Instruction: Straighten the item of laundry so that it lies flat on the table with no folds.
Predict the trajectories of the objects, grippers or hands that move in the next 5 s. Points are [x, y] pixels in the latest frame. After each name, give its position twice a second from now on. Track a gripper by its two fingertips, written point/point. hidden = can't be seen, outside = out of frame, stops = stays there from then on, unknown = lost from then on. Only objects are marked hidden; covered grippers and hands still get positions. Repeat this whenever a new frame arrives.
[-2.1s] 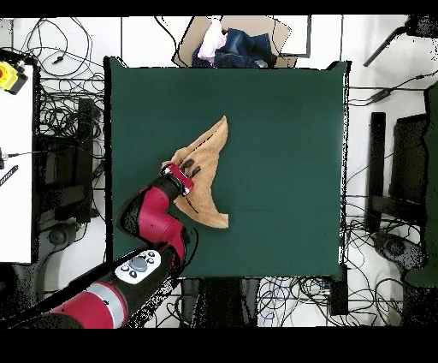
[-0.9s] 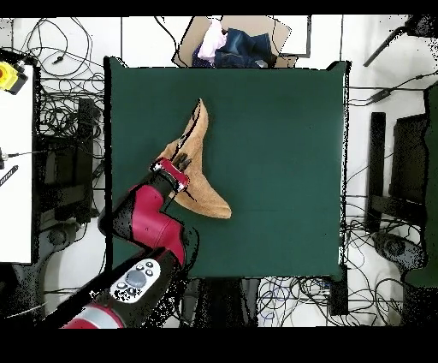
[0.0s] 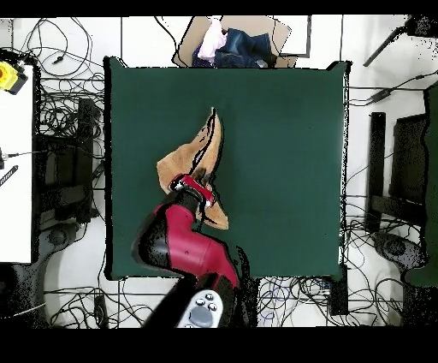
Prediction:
tan towel: [194, 174] [205, 179] [217, 184] [235, 190] [267, 204] [278, 208] [247, 208] [219, 203] [213, 199] stops
gripper: [206, 172]/[206, 172] [227, 188]/[227, 188] [241, 193]/[241, 193] [255, 204]/[255, 204] [283, 219]/[283, 219] [288, 223]/[288, 223] [242, 221]/[242, 221] [186, 209]/[186, 209] [196, 205]/[196, 205] [198, 206]/[198, 206] [198, 199]/[198, 199]

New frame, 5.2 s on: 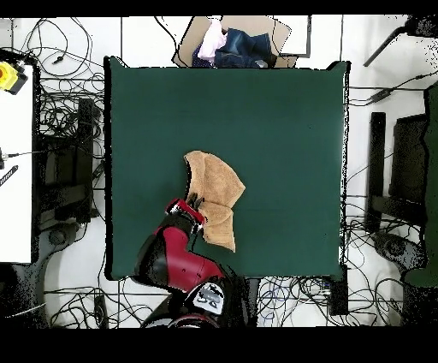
tan towel: [213, 196] [212, 194] [208, 192] [200, 189] [192, 187] [187, 186] stops
gripper: [197, 196]/[197, 196] [193, 192]/[193, 192] [179, 189]/[179, 189] [167, 184]/[167, 184] [155, 184]/[155, 184] [150, 184]/[150, 184] [143, 181]/[153, 190] [137, 181]/[146, 190] [138, 175]/[148, 184] [169, 172]/[179, 181] [181, 178]/[191, 186]

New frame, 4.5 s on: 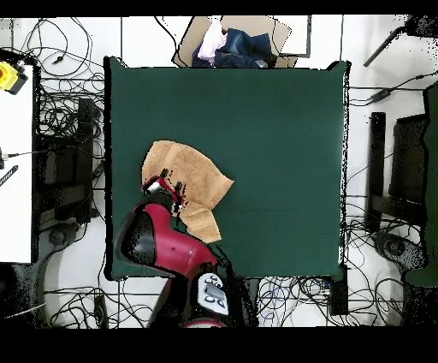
gripper: [170, 172]/[179, 181] [182, 178]/[191, 186] [201, 177]/[210, 185] [231, 177]/[240, 185] [217, 185]/[226, 192] [206, 189]/[216, 196] [202, 186]/[212, 192] [197, 182]/[206, 189] [201, 184]/[207, 189] [206, 189]/[206, 189] [209, 189]/[209, 189]

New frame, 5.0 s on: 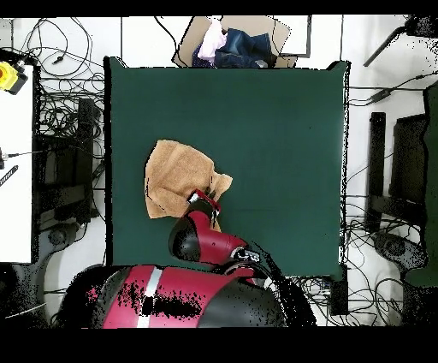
tan towel: [185, 186] [197, 185] [216, 183] [225, 182] [228, 186] [228, 186] [230, 185] stops
gripper: [209, 189]/[209, 189] [220, 189]/[220, 189] [241, 185]/[241, 185] [248, 180]/[248, 180] [243, 179]/[243, 179] [245, 183]/[245, 183] [248, 181]/[248, 181] [251, 171]/[262, 176] [251, 170]/[262, 174] [251, 167]/[263, 171] [252, 165]/[264, 169]

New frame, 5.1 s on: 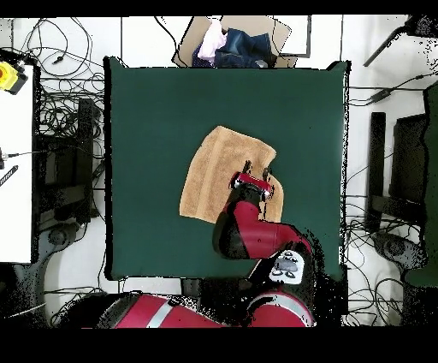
gripper: [250, 163]/[262, 167] [242, 159]/[254, 164] [240, 166]/[240, 166] [232, 178]/[232, 178] [221, 183]/[221, 183] [212, 189]/[212, 189] [211, 195]/[211, 195] [210, 198]/[210, 198] [209, 198]/[209, 198] [207, 203]/[207, 203] [206, 203]/[206, 203]

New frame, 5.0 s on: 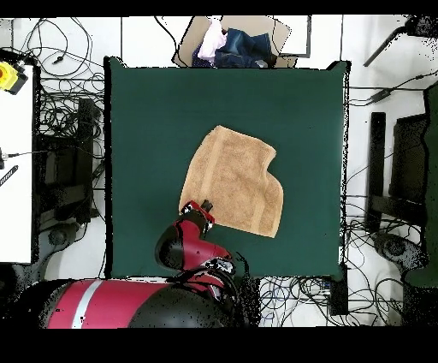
tan towel: [233, 183] [233, 183] [233, 183] [233, 183] [232, 182] [226, 182] [218, 183] [205, 187] [198, 189] stops
gripper: [206, 203]/[206, 203] [206, 203]/[206, 203] [206, 203]/[206, 203] [206, 202]/[206, 202] [204, 202]/[204, 202] [195, 199]/[195, 199] [182, 196]/[182, 196] [161, 195]/[161, 195] [142, 205]/[142, 205] [135, 217]/[135, 217] [154, 218]/[154, 218]

